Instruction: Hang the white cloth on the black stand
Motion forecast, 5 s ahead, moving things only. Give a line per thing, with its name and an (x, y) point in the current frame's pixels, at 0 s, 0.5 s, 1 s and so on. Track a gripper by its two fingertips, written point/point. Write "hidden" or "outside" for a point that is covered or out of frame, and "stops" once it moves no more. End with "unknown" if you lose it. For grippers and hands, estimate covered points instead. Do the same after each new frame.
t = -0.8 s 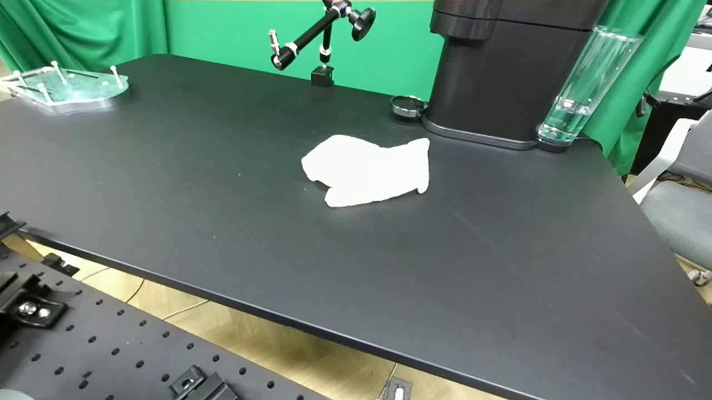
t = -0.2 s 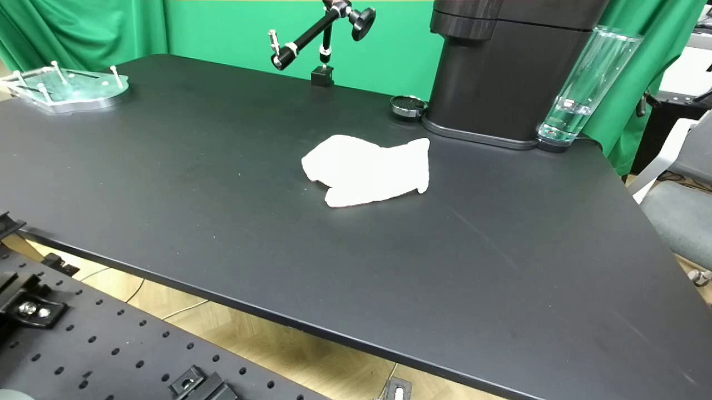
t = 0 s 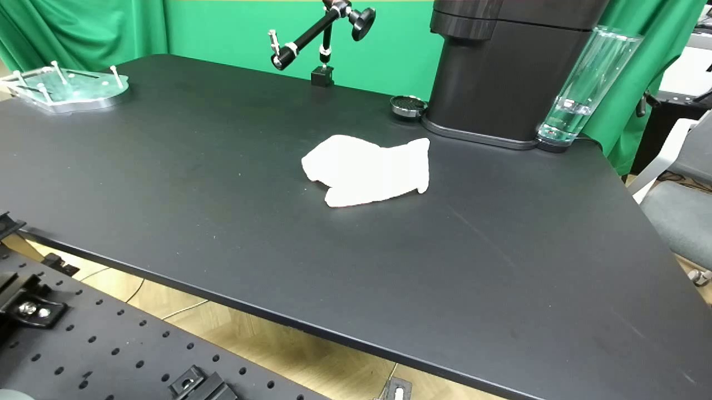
gripper: outside outside outside outside (350, 29)/(283, 29) (377, 99)/(320, 96) (403, 132)/(354, 127) (394, 144)/(351, 140) (366, 146)/(343, 143) (351, 137)/(350, 137) (353, 94)/(353, 94)

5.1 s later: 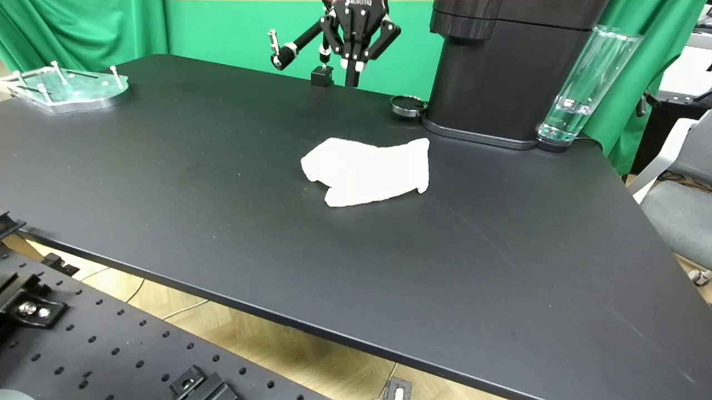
white cloth: (367, 171) (367, 171) (367, 171) (367, 171) (367, 171) (367, 172) (366, 170) (352, 142) (316, 81) (290, 42) (280, 44)
gripper: (353, 86)/(352, 86) (350, 43)/(347, 43) (358, 89)/(354, 89) (362, 133)/(336, 127) (379, 146)/(338, 137) (379, 162)/(350, 155) (364, 160)/(357, 158) (352, 111)/(351, 111) (317, 25)/(316, 25) outside outside

